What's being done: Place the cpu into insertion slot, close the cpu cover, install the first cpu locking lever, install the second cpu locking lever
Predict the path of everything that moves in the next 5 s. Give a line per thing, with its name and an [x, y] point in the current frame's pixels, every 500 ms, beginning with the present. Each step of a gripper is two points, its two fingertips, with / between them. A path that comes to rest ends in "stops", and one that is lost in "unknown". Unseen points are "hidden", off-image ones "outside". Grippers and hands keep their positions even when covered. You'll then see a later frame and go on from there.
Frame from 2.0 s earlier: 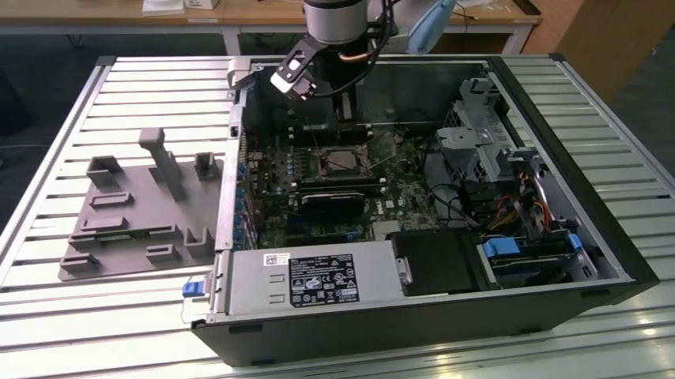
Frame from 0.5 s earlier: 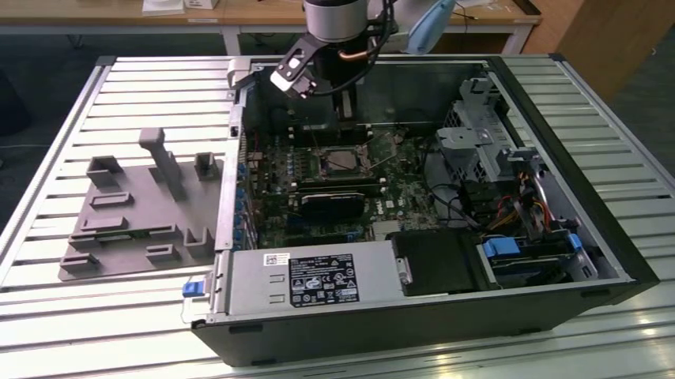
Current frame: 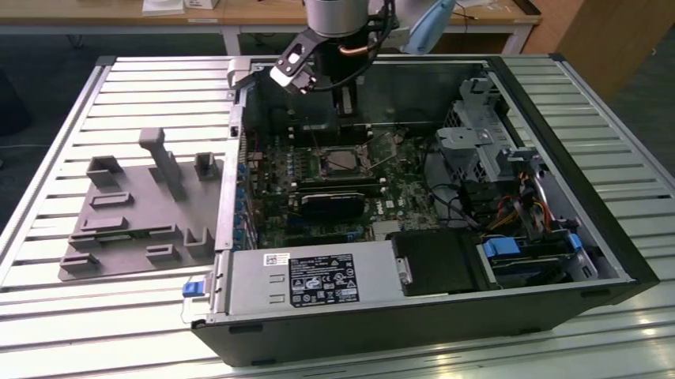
gripper: [347, 137]/[347, 137] [347, 136]/[347, 136] [348, 136]/[348, 136] [350, 136]/[350, 136] [353, 136]/[353, 136] [361, 136]/[361, 136] [373, 136]/[373, 136] [384, 135]/[384, 135] [394, 135]/[394, 135] [400, 135]/[400, 135] [404, 137]/[404, 137]

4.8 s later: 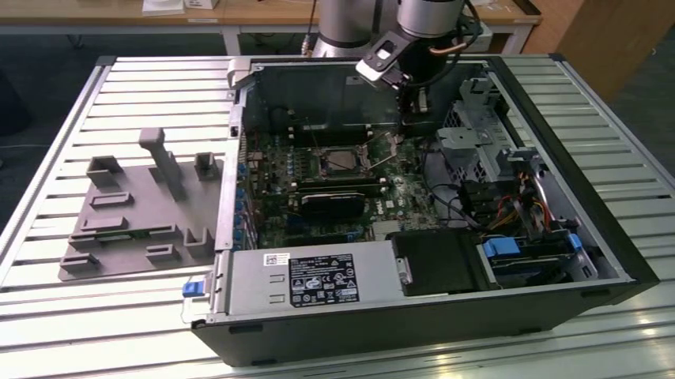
gripper: [403, 136]/[403, 136] [405, 139]/[405, 139] [406, 141]/[406, 141] [406, 144]/[406, 144] [406, 147]/[406, 147] [405, 147]/[405, 147] [403, 147]/[403, 147] [398, 148]/[398, 147] [393, 148]/[393, 148] stops

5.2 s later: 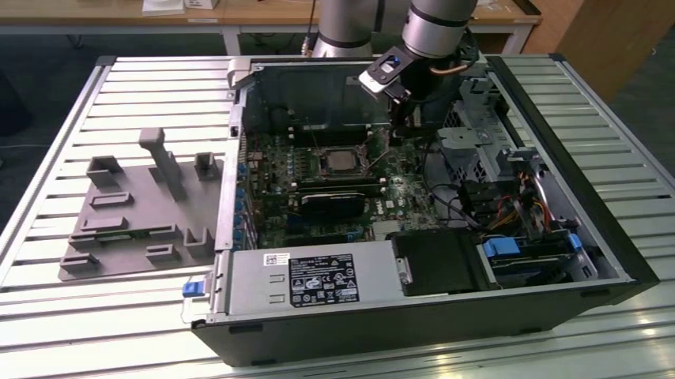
metal cpu locking lever: [379, 158] [376, 157] [373, 155] [370, 154] [366, 154] [363, 154] [362, 155] [358, 159] [352, 164] [347, 170] [345, 172]
gripper: [392, 147]/[392, 147] [386, 148]/[386, 147] [380, 147]/[380, 147] [373, 147]/[373, 147] [369, 147]/[369, 147] [369, 147]/[369, 147] [365, 147]/[365, 147] [358, 148]/[358, 148] [351, 150]/[351, 150] [345, 152]/[345, 151] [343, 154]/[343, 154]

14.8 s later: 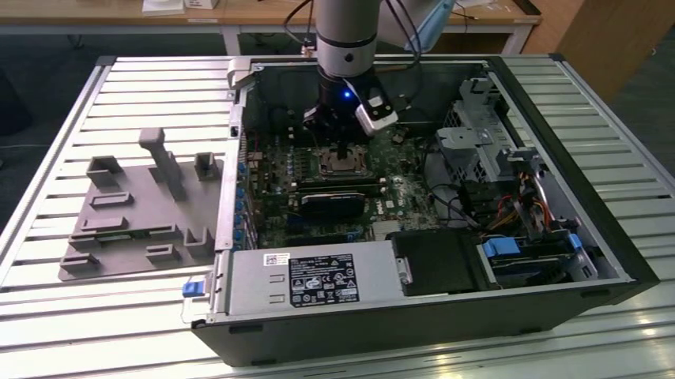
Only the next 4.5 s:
gripper: [342, 157]/[342, 157] [341, 158]/[341, 158] [338, 158]/[338, 158] [332, 159]/[332, 159] [329, 160]/[328, 160] stops

